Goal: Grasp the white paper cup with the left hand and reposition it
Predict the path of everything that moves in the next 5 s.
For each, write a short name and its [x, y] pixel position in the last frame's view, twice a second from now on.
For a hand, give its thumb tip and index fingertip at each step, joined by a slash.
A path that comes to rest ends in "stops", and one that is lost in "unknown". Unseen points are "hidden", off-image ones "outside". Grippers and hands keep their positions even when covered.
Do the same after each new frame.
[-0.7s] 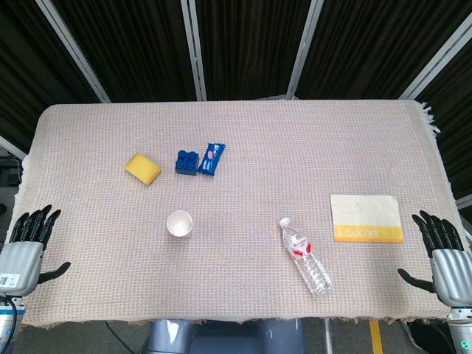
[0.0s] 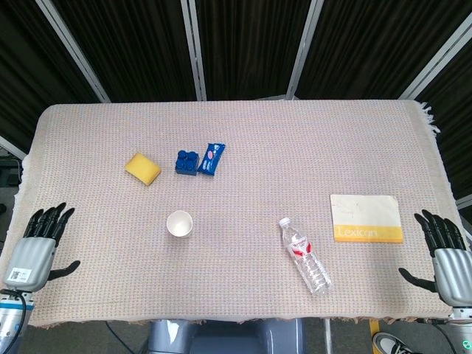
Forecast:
white paper cup: [180, 224] [180, 224] [180, 224] [180, 226] [183, 229] [178, 232] [164, 230] [162, 229] [162, 231] [167, 230] [178, 228]
left robot hand: [80, 262]/[74, 209] [125, 246]/[133, 201] [162, 244]/[174, 203] [173, 239]/[180, 211] [179, 238]/[182, 218] [174, 242]/[176, 221] [162, 242]/[167, 211] [166, 240]/[173, 209] [168, 241]/[176, 217] [173, 240]/[180, 219] [185, 236]/[187, 216]
right robot hand: [399, 269]/[414, 214] [403, 269]/[419, 214] stops

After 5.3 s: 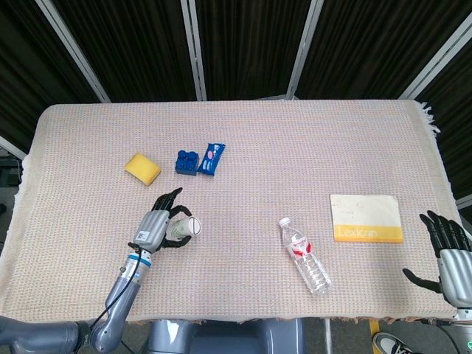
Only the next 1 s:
white paper cup: [183, 229] [173, 240] [167, 238]
left robot hand: [190, 237]/[191, 215] [177, 249]/[177, 228] [162, 256]/[161, 211]

